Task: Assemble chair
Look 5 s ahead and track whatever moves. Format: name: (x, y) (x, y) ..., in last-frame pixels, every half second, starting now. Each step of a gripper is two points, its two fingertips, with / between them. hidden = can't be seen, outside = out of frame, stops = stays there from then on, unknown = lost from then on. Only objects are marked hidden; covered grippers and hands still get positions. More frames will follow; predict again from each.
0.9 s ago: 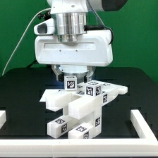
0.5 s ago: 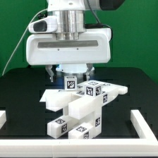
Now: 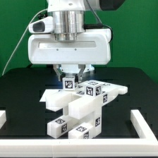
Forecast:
gripper: (65, 81)/(76, 82) (67, 81)/(74, 83) (71, 81)/(72, 84) (65, 81)/(79, 84) (60, 82)/(82, 84) (61, 83)/(78, 84) (67, 82)/(73, 84) (72, 82)/(70, 85) (73, 81)/(69, 87) (64, 83)/(79, 87) (66, 84)/(76, 86)

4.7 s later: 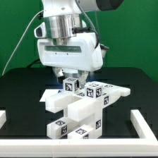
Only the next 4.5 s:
white chair assembly: (84, 109) (83, 109) (82, 109) (83, 110) (83, 110) (83, 110) (83, 110) (81, 111) (79, 112) (78, 113)
gripper: (63, 84)/(80, 87) (68, 84)/(74, 86) (72, 84)/(72, 87) (75, 85)/(71, 88) (71, 83)/(71, 89) (61, 84)/(74, 88) (60, 86)/(80, 88) (67, 86)/(73, 88) (68, 86)/(71, 89) (68, 86)/(71, 89)

